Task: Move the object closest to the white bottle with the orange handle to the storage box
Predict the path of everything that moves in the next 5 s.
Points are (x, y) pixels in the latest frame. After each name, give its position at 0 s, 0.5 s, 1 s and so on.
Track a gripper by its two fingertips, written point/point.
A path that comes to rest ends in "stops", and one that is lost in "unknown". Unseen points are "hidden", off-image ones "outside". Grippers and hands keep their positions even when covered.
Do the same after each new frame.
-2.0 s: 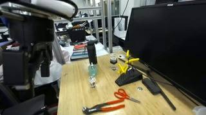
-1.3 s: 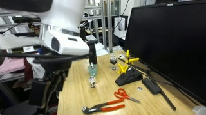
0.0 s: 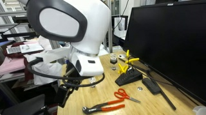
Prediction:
black robot gripper: (64, 104)/(77, 89) (76, 109)/(88, 96) outside outside outside outside outside outside outside outside outside

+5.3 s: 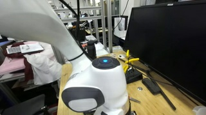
orange-handled tool: hidden hidden hidden hidden hidden (141, 111) (151, 107) (174, 105) (180, 106) hidden hidden
black robot gripper: outside (115, 114)/(128, 110) (118, 114)/(130, 111) (129, 114)/(137, 112) (136, 114)/(141, 111) (135, 109)/(140, 105) (143, 104)/(148, 99) (164, 102)/(170, 95) (170, 109)/(177, 103) (168, 114)/(176, 112) outside

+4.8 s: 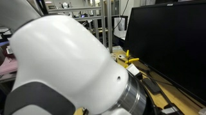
black robot gripper: outside outside outside outside outside outside outside (164, 114)/(176, 112) (149, 108)/(158, 101) (117, 94)/(126, 86) (105, 105)/(114, 97)

